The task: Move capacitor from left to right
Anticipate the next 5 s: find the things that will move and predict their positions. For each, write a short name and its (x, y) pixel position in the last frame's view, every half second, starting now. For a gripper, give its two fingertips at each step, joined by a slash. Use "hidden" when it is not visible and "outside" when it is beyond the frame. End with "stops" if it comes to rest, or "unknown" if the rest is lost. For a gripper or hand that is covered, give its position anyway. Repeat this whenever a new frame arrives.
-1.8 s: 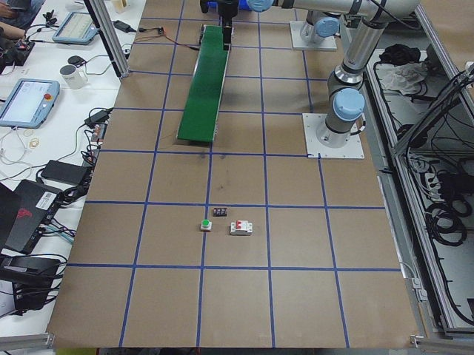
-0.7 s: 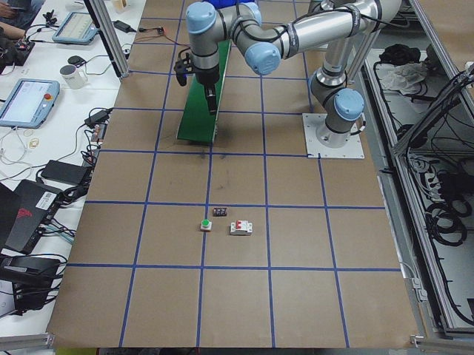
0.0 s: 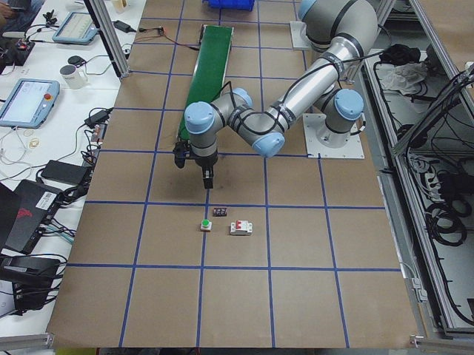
dark cylindrical capacitor: (220, 212) (220, 212) (220, 212) (220, 212) (220, 212) (220, 211) (220, 211) (214, 193) (205, 163) (196, 134) (194, 127)
robot's left gripper: (210, 187)/(209, 166) (216, 205)/(216, 184) (218, 211)/(218, 191) (216, 215)/(217, 195) (218, 216)/(219, 196) (220, 218)/(220, 198) (220, 216)/(221, 202) (219, 211)/(219, 204) (210, 178)/(210, 170) (196, 140)/(198, 134) (190, 126)/(193, 120)

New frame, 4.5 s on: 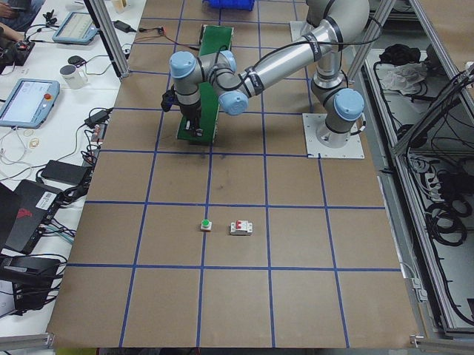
dark cylindrical capacitor: (196, 132) (194, 127) (192, 122) (192, 119) (195, 121) (199, 122) (201, 116) (202, 109) (204, 101) (206, 93) (207, 86)
robot's left gripper: (196, 138)/(198, 131) (189, 126)/(192, 121) (189, 125)/(192, 119) (192, 123)/(194, 118) (193, 123)/(195, 118) (199, 126)/(201, 121) (199, 121)/(201, 111) (208, 109)/(210, 94) (213, 83)/(213, 70) (218, 63)/(217, 50) (221, 55)/(220, 40)
robot's right gripper: outside outside outside outside (230, 6)/outside (215, 17)/(215, 14) (211, 27)/(211, 23) (214, 34)/(215, 30) (215, 38)/(217, 33) stops

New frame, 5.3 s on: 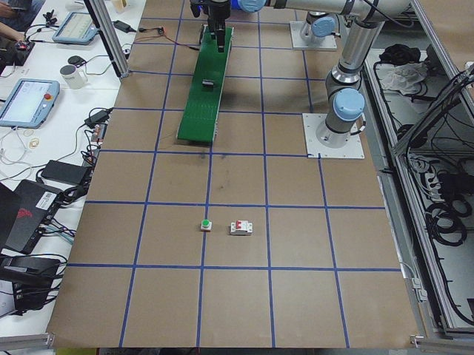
dark cylindrical capacitor: (208, 83) (209, 77) (211, 71) (212, 65) (213, 60) (214, 55) (215, 50) (216, 45) hidden hidden hidden
robot's right gripper: (214, 40)/(216, 35) (215, 41)/(216, 36) (215, 42)/(216, 36) (214, 42)/(215, 35) (215, 43)/(216, 36) (217, 48)/(219, 41) (216, 50)/(218, 42) (216, 49)/(217, 40) (217, 47)/(216, 38) (218, 42)/(218, 38) (217, 30)/(216, 27)

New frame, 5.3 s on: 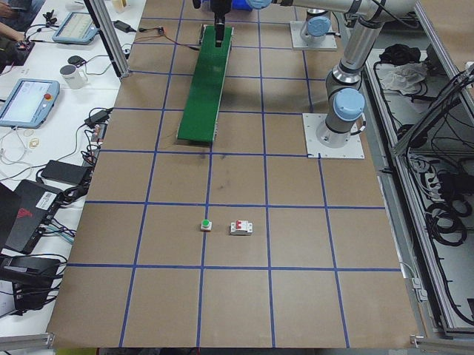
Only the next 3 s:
robot's right gripper: (215, 11)/(214, 8) outside outside outside outside outside outside

